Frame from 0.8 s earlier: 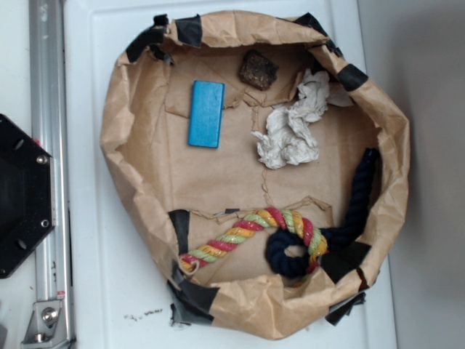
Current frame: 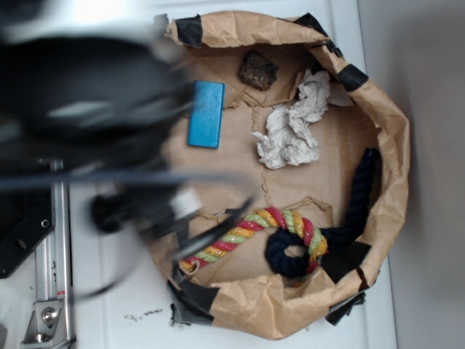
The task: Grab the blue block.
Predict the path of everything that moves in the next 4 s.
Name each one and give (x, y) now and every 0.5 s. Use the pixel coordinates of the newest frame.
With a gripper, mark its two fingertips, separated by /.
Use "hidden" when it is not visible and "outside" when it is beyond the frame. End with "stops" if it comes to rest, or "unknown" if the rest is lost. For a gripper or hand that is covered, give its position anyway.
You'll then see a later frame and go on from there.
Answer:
blue rectangular block: (206, 114) (206, 114) (206, 114) (206, 114) (206, 114) (206, 114) (213, 114) (225, 116) (219, 116)
black robot gripper: (47, 171)/(102, 204) (99, 146)/(154, 175) (150, 122)/(207, 147) (189, 103)/(246, 124) (182, 107)/(232, 121) (159, 112)/(206, 127) (183, 112)/(224, 128) (208, 110)/(242, 125) (199, 111)/(241, 130)

